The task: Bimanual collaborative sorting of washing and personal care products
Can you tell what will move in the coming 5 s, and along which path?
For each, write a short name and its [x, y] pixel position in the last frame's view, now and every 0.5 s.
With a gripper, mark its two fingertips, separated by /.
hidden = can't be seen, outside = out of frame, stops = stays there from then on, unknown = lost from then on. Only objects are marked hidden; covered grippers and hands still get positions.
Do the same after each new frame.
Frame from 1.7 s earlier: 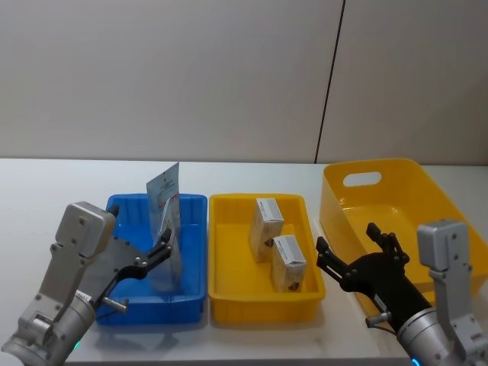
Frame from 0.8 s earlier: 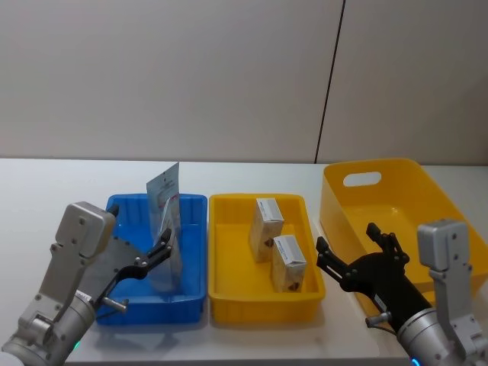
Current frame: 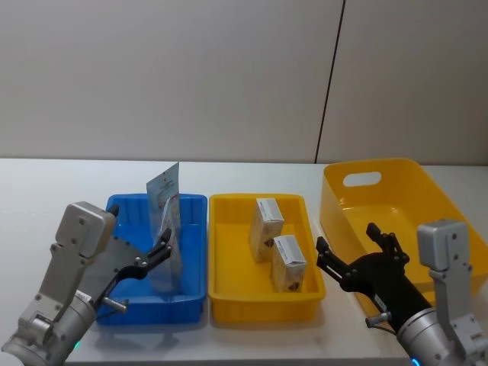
robot's right gripper: [320, 239]/[369, 224] [320, 239]/[369, 224] [309, 237]/[357, 221] [285, 233]/[333, 218] [280, 234]/[326, 219] [274, 237]/[320, 223] [273, 243]/[318, 229] [275, 251]/[320, 237] [268, 257]/[313, 243] [265, 258]/[309, 245] [271, 256]/[301, 246]

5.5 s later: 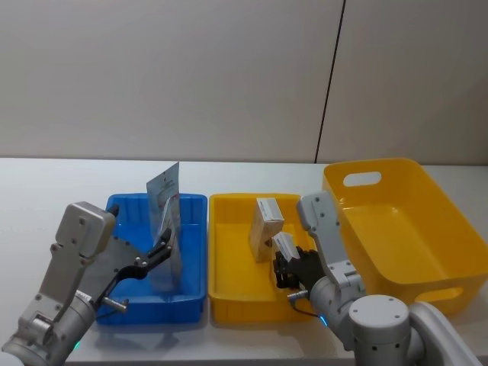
small white and beige carton: [285, 262] [284, 242] [281, 210] [340, 159] [392, 137] [418, 163] [413, 203] [410, 250] [427, 279] stops
robot's left gripper: [118, 208]/[167, 232] [118, 208]/[167, 232] [118, 208]/[167, 232] [118, 208]/[167, 232] [118, 208]/[167, 232] [118, 208]/[167, 232] [118, 208]/[167, 232] [118, 208]/[167, 232] [118, 208]/[167, 232] [131, 215]/[178, 239] [148, 224]/[193, 246]
robot's right gripper: [279, 253]/[293, 249] [277, 242]/[291, 238] [280, 193]/[295, 188] [331, 132]/[348, 127] [397, 119]/[414, 114] [414, 152]/[430, 147] [417, 171]/[433, 166] [406, 179]/[444, 168] [401, 183]/[451, 168] stops

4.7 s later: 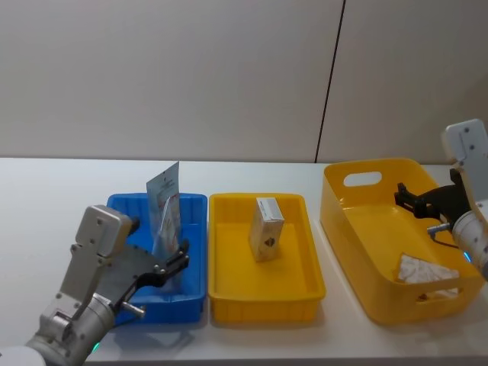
light blue cleanser tube: [166, 249] [166, 249] [166, 249] [167, 249] [170, 249] [170, 249] [168, 219] [183, 170] [204, 118] [224, 67] [237, 68]
robot's left gripper: [139, 221]/[185, 243] [152, 224]/[196, 246] [154, 220]/[197, 241] [162, 221]/[189, 235] [169, 226]/[179, 231] [170, 226]/[178, 230] [170, 197]/[178, 201] [167, 123]/[176, 128] [185, 61]/[194, 66] [219, 28]/[228, 33] [235, 25]/[244, 30]
robot's right gripper: [401, 184]/[451, 169] [401, 184]/[451, 169] [401, 184]/[451, 169] [401, 184]/[451, 169] [401, 184]/[451, 169] [401, 184]/[451, 169] [401, 184]/[451, 169] [401, 184]/[451, 169] [401, 184]/[450, 169] [377, 179]/[426, 161] [338, 175]/[384, 151]

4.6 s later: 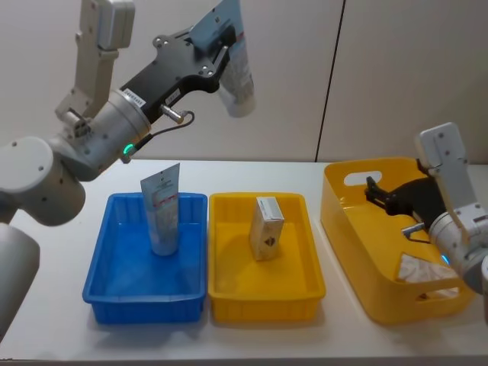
light blue cleanser tube: [228, 56] [240, 71] [251, 85] [259, 99] [258, 112] [257, 119] [259, 124] [263, 125] [264, 125] stops
robot's left gripper: [223, 24]/[232, 30] [239, 28]/[247, 34] [253, 49]/[261, 55] [260, 71]/[268, 76] [257, 83]/[265, 88] [255, 92]/[263, 97] [257, 97]/[265, 102] [261, 96]/[269, 101] stops
robot's right gripper: [372, 178]/[419, 159] [329, 174]/[374, 149] [284, 168]/[327, 133] [255, 169]/[296, 128] [250, 171]/[290, 131] [252, 170]/[292, 132] [250, 167]/[290, 130] [241, 166]/[281, 130] [244, 158]/[268, 136] [247, 154]/[264, 139] [248, 153]/[262, 141]

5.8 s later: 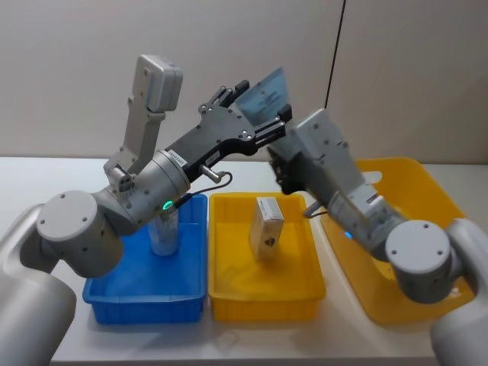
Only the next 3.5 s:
light blue cleanser tube: [277, 126] [348, 112] [406, 113] [423, 129] [406, 152] [374, 222] [361, 231] [358, 231]
robot's right gripper: [270, 145]/[281, 136] [339, 130]/[351, 123] [408, 129]/[420, 124] [421, 148]/[432, 143] [402, 175]/[411, 169] [388, 194]/[407, 180] [381, 204]/[412, 179] [380, 205]/[412, 181]

